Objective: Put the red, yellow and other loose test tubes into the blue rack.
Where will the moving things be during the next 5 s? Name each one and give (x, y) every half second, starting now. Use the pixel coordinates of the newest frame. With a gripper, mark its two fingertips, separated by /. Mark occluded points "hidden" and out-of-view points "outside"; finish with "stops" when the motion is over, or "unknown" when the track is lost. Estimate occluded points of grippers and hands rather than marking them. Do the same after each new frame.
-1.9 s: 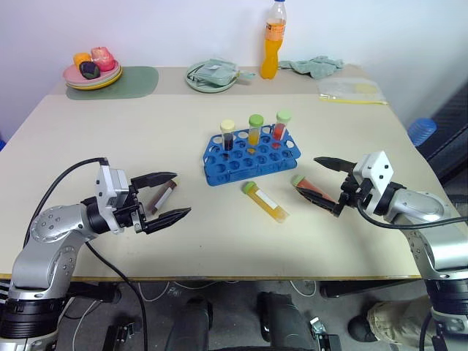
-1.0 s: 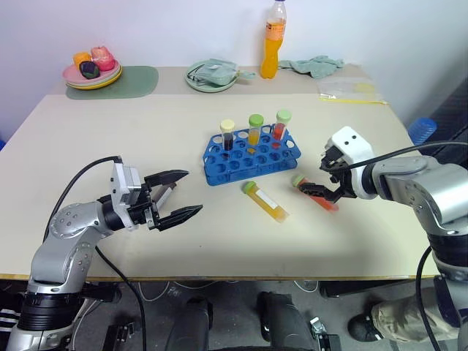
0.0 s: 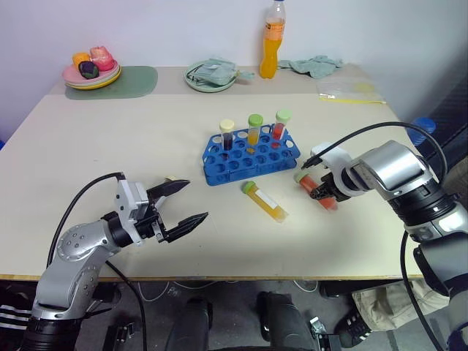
red test tube with light green cap: (317, 192) (302, 162) (280, 143) (282, 130) (285, 123) (282, 128) (281, 127) (283, 130) (282, 139) (282, 142) (286, 143)
left gripper: (190, 181)/(208, 213) (186, 174)/(205, 205) (183, 167)/(202, 199) (182, 166)/(201, 198) (182, 164)/(201, 196) (183, 164)/(202, 196) (184, 164)/(203, 196) (184, 162)/(203, 194) (184, 162)/(203, 194) (184, 164)/(203, 196) (184, 168)/(202, 200)
right gripper: (322, 184)/(310, 195) (309, 157)/(294, 164) (287, 140)/(271, 145) (289, 129)/(273, 133) (292, 122)/(276, 123) (289, 126)/(273, 128) (288, 125)/(273, 128) (291, 128)/(275, 130) (291, 129)/(271, 134) (304, 139)/(279, 152) (301, 157)/(275, 178)

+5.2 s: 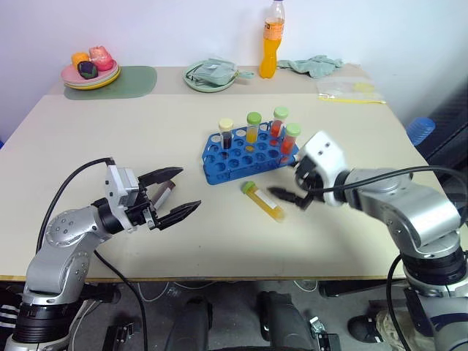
yellow test tube with green cap: (263, 202) (263, 202) (263, 202) (263, 202) (264, 185) (265, 158) (262, 134) (257, 136) (253, 137) (257, 142) (261, 147)
left gripper: (184, 169)/(201, 201) (180, 182)/(196, 216) (178, 186)/(195, 219) (179, 186)/(197, 218) (179, 184)/(197, 216) (178, 181)/(197, 214) (178, 172)/(197, 204) (177, 169)/(196, 201) (178, 169)/(196, 201) (176, 168)/(195, 199) (157, 161)/(180, 188)
right gripper: (294, 165)/(268, 189) (279, 186)/(260, 210) (276, 185)/(255, 206) (269, 188)/(249, 204) (267, 175)/(250, 186) (270, 152)/(255, 159) (271, 130)/(254, 132) (265, 133)/(249, 134) (260, 132)/(246, 135) (264, 134)/(249, 138) (273, 138)/(256, 152)

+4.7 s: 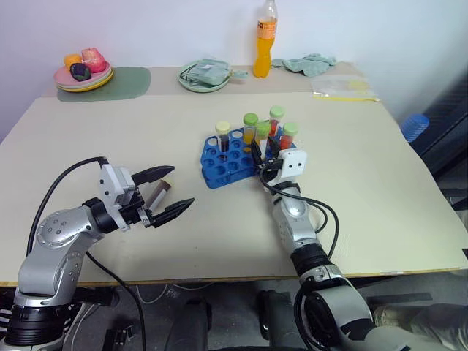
yellow test tube with green cap: (261, 146) (261, 148) (261, 150) (262, 151) (261, 150) (262, 150) (266, 151) stops
dark test tube with cream cap: (155, 199) (155, 199) (155, 199) (155, 199) (155, 199) (162, 190) (178, 167) (195, 145) (232, 141) (241, 148) (238, 151)
left gripper: (175, 167)/(195, 198) (145, 157)/(170, 181) (136, 168)/(155, 180) (151, 182)/(161, 185) (158, 185)/(167, 192) (167, 182)/(176, 192) (180, 161)/(190, 170) (194, 141)/(205, 148) (227, 137)/(241, 144) (235, 143)/(247, 151) (234, 148)/(247, 153)
right gripper: (268, 137)/(252, 140) (277, 139)/(258, 160) (264, 149)/(250, 185) (242, 164)/(237, 205) (239, 166)/(233, 207) (242, 163)/(234, 203) (250, 161)/(241, 200) (259, 159)/(249, 197) (273, 162)/(260, 198) (277, 157)/(263, 192) (276, 154)/(262, 190)

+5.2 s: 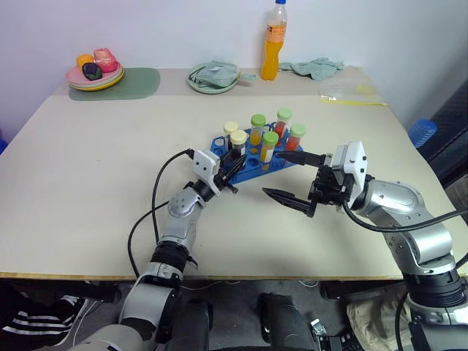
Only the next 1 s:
left gripper: (234, 149)/(247, 154) (197, 154)/(220, 177) (137, 175)/(151, 205)
right gripper: (276, 153)/(262, 189) (278, 156)/(264, 192) (292, 167)/(279, 199)

